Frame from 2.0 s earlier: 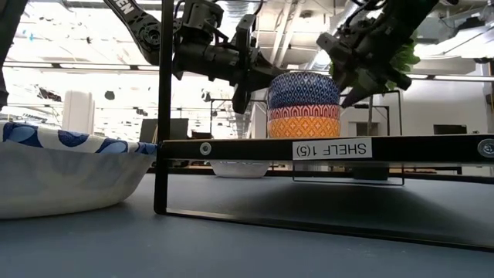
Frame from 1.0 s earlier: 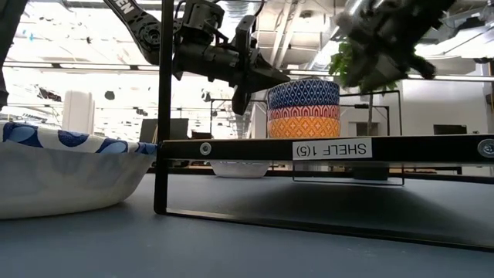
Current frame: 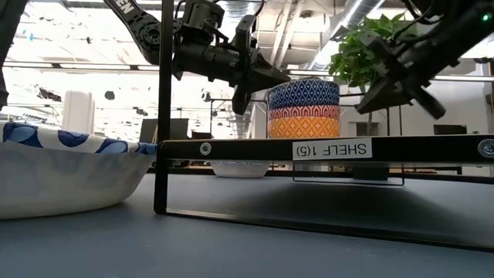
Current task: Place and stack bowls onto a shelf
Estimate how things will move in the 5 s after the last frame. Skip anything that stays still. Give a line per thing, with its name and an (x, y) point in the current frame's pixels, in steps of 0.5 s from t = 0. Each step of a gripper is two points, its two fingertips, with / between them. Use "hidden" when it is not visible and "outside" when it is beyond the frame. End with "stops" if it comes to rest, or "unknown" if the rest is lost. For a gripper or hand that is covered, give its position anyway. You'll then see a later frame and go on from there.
robot's right gripper: (356, 110)/(358, 112) (345, 105)/(346, 107) (337, 112)/(338, 113) (334, 103)/(335, 105) (332, 109)/(333, 110) (334, 112)/(335, 113) (333, 106)/(334, 107) (331, 109)/(332, 109) (330, 103)/(330, 104) (329, 103)/(330, 104) (333, 109)/(333, 110)

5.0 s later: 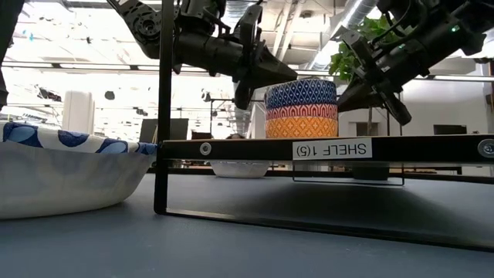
robot's left gripper: (297, 76)/(297, 76) (297, 76)/(297, 76) (297, 76)/(297, 76) (297, 76)/(297, 76) (297, 76)/(297, 76) (286, 98)/(286, 98) (278, 104)/(278, 104) (259, 107)/(259, 107) (259, 106)/(259, 106) (263, 98)/(263, 98) (263, 98)/(263, 98)

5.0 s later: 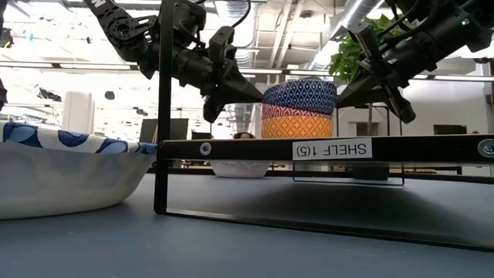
robot's left gripper: (263, 98)/(263, 98) (262, 101)/(262, 101) (264, 93)/(264, 93) (261, 96)/(261, 96) (265, 107)/(265, 107) (269, 106)/(269, 106) (269, 109)/(269, 109) (268, 111)/(268, 111) (267, 114)/(267, 114) (268, 97)/(268, 97) (268, 98)/(268, 98)
robot's right gripper: (335, 104)/(336, 105) (335, 105)/(336, 106) (335, 105)/(336, 106) (335, 105)/(336, 106) (334, 107)/(335, 108) (336, 108)/(337, 109) (334, 81)/(335, 83) (329, 81)/(329, 82) (326, 77)/(326, 79) stops

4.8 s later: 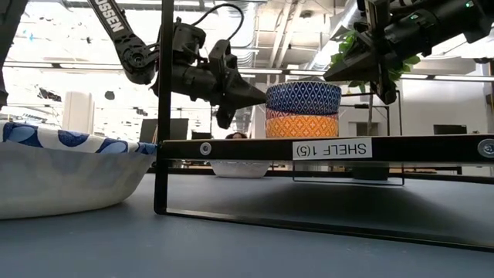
dark blue patterned bowl: (303, 102) (303, 102) (307, 101) (309, 99) (311, 98) (313, 99) (313, 99) (313, 98) (313, 97) stops
robot's left gripper: (268, 98)/(268, 98) (270, 98)/(270, 98) (274, 104)/(274, 104) (275, 108)/(275, 108) (273, 114)/(273, 114) (273, 114)/(273, 114) (274, 118)/(274, 118) (273, 120)/(273, 120) stops
robot's right gripper: (325, 76)/(326, 78) (325, 77)/(326, 78) (325, 77)/(326, 78) (323, 71)/(324, 72) (328, 83)/(329, 84) (323, 86)/(324, 87) (311, 69)/(312, 71) (302, 66)/(302, 67) (286, 96)/(287, 97) (288, 103)/(289, 103) (289, 105)/(290, 106)

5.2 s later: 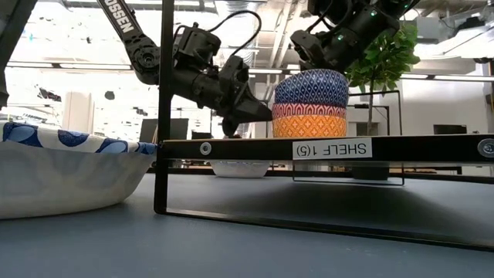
robot's left gripper: (276, 116)/(276, 116) (277, 110)/(277, 110) (280, 100)/(280, 100) (282, 91)/(282, 91) (291, 103)/(291, 103) (290, 107)/(290, 107) (290, 108)/(290, 108) (291, 107)/(291, 107) (287, 110)/(287, 110) (290, 111)/(290, 111) (291, 112)/(291, 112)
robot's right gripper: (289, 106)/(290, 106) (290, 106)/(290, 107) (290, 106)/(291, 107) (290, 106)/(291, 107) (291, 107)/(292, 108) (299, 68)/(300, 68) (313, 73)/(314, 74) (312, 86)/(313, 86) (321, 73)/(322, 74) (321, 74)/(321, 75) (319, 86)/(320, 87)

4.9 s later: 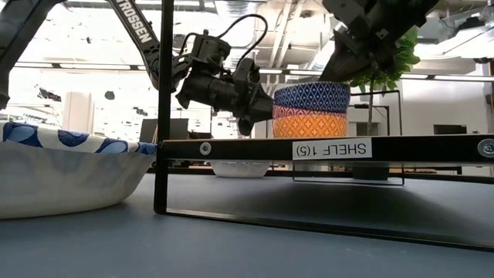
robot's left gripper: (290, 113)/(290, 113) (291, 115)/(291, 115) (289, 121)/(289, 121) (289, 122)/(289, 122) (279, 125)/(279, 125) (195, 112)/(195, 111) (150, 121)/(142, 117) (135, 136)/(125, 133) (106, 153)/(92, 149) (120, 155)/(120, 155) (158, 120)/(158, 120)
robot's right gripper: (320, 86)/(321, 87) (313, 70)/(314, 71) (329, 62)/(330, 62) (331, 82)/(332, 82) (322, 50)/(323, 50) (331, 48)/(332, 49) (332, 52)/(335, 54) (334, 54)/(337, 56) stops

